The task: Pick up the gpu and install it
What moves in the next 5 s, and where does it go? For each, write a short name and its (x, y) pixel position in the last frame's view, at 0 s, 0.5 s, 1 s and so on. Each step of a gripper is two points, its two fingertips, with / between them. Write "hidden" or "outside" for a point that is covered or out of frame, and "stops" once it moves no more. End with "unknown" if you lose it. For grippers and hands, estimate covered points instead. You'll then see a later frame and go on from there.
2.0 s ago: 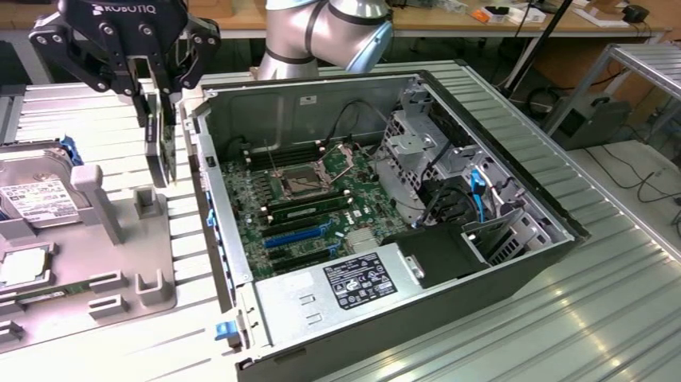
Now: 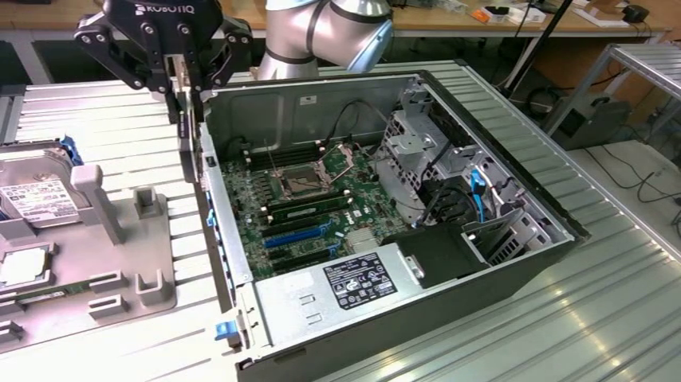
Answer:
graphics card: (189, 122) (197, 121) (203, 120) (207, 119) (210, 119) (211, 119) (213, 119) (221, 118) (229, 117) (238, 116) (247, 115)
black Robotiq gripper: (174, 123)/(200, 121) (184, 122)/(209, 120) (190, 121)/(215, 119) (194, 120)/(219, 118) (197, 120)/(221, 118) (198, 120)/(222, 118) (200, 120)/(225, 118) (208, 118)/(232, 116) (216, 117)/(240, 115) (225, 117)/(249, 114) (234, 116)/(257, 114)

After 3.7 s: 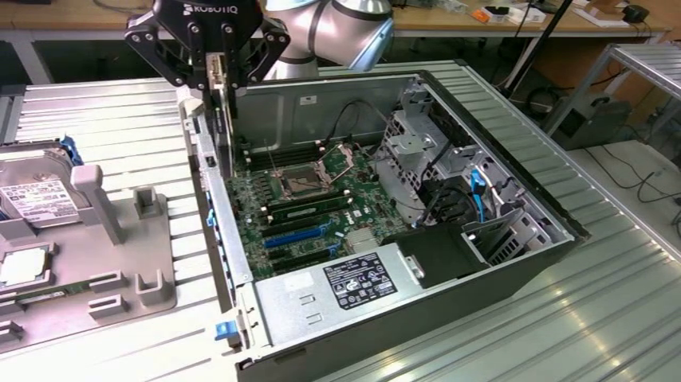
graphics card: (223, 118) (232, 117) (242, 116) (251, 115) (260, 114) (269, 112) (275, 111) (285, 110) (291, 109) (296, 109) (300, 108)
black Robotiq gripper: (211, 118)/(235, 116) (220, 117)/(244, 115) (229, 116)/(252, 114) (238, 115)/(261, 113) (247, 115)/(269, 112) (255, 114)/(278, 111) (262, 113)/(284, 111) (272, 113)/(293, 110) (278, 112)/(300, 109) (283, 112)/(304, 109) (288, 111)/(309, 108)

